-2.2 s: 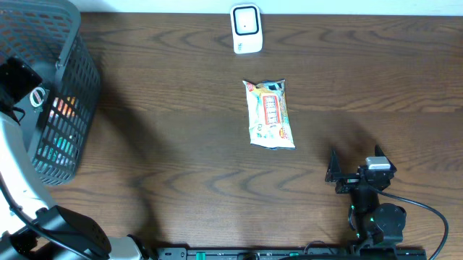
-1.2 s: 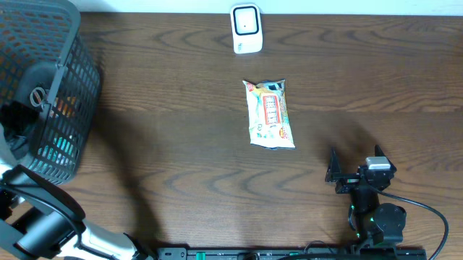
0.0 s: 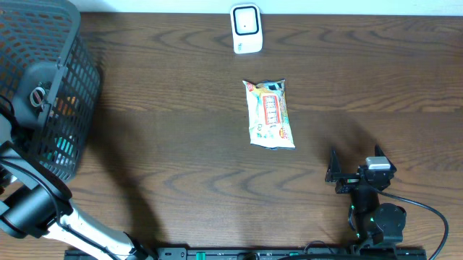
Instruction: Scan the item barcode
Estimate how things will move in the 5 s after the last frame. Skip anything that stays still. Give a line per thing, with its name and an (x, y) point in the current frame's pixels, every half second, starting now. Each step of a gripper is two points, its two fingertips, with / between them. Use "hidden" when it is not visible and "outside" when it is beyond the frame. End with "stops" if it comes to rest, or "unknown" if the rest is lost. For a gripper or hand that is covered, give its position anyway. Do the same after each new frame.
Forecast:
white and yellow snack bag: (269, 114) (269, 114) (269, 114) (269, 114) (269, 114) (269, 114) (269, 114) (271, 115) (280, 118) stops
crinkled light teal packet: (55, 152) (53, 152) (14, 96) (38, 53) (164, 38) (228, 80) (228, 101) (235, 113) (254, 113) (249, 113) (249, 113)
robot's left gripper: (31, 168)/(39, 156) (31, 156)/(32, 155) outside (29, 43)/(30, 40) (175, 41)/(177, 41) (229, 86)/(231, 86) (226, 100)/(228, 100) (234, 112)/(236, 112) (246, 111)/(256, 112) (237, 96)/(253, 97) (201, 57)/(221, 56)

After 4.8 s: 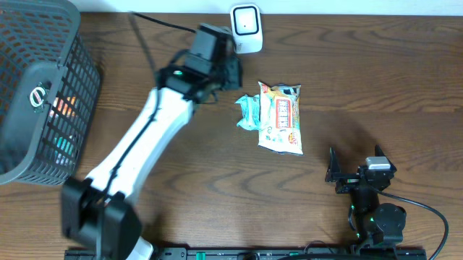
robot's left gripper: (221, 69)/(239, 68) (170, 48)/(190, 46) (85, 27)/(109, 17) outside/(5, 41) outside/(3, 104) (23, 156)/(42, 132) (47, 174)/(67, 152) (52, 169)/(70, 152) (62, 159)/(63, 158) (39, 123)/(39, 122) outside

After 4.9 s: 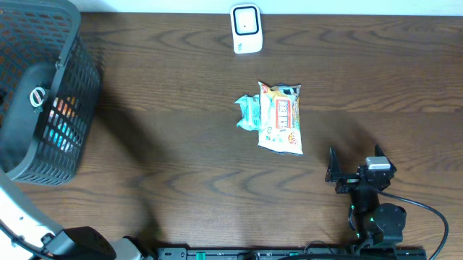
teal tissue pack: (61, 136) (61, 136) (61, 137) (61, 139) hidden (2, 41) (117, 44) (204, 66) (214, 82) (218, 96) (219, 109)
robot's left gripper: outside (5, 132)/(27, 109) (48, 152)/(68, 134) (66, 149)/(73, 143) (55, 132)/(57, 130) outside (127, 41)/(130, 40) (202, 78)/(206, 78) (209, 98)/(212, 98) (214, 105)/(217, 105) (211, 111)/(221, 110)

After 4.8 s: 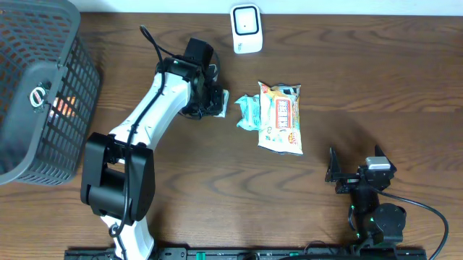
teal tissue pack: (220, 103) (219, 115) stops
robot's left gripper: (212, 111)/(218, 110) (212, 112)/(236, 111) (202, 93)/(228, 93) (140, 54)/(173, 50) (55, 34)/(89, 19) outside/(0, 31) outside outside outside/(1, 85) outside/(11, 88) (3, 105)/(28, 87)

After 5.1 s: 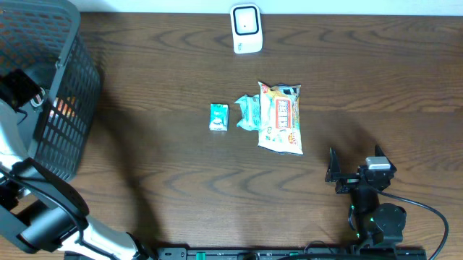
orange tissue pack: (63, 108) (63, 108) (65, 108) (67, 107) (67, 106) (65, 106) (45, 91) (27, 53) (92, 30) (183, 65) (192, 96)
robot's left gripper: (7, 104)/(32, 86) (38, 114)/(59, 97) (55, 127)/(69, 105) (52, 120)/(63, 98) (63, 112)/(68, 102) (63, 108)/(64, 106) (28, 86)/(29, 83) (5, 53)/(6, 50) (100, 24)/(102, 23) (184, 62)/(186, 63) (191, 92)/(193, 93)

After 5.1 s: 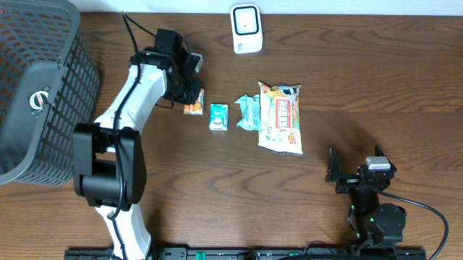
orange tissue pack: (194, 102) (195, 107) (195, 113) (196, 117) stops
robot's left gripper: (192, 96)/(194, 97) (193, 103)/(196, 104) (193, 107)/(198, 108) (191, 106)/(209, 111) (152, 33)/(177, 39) (15, 36)/(37, 20) outside/(8, 57) outside/(17, 77) (6, 99)/(34, 85) (27, 101)/(54, 90) (35, 106)/(59, 96)

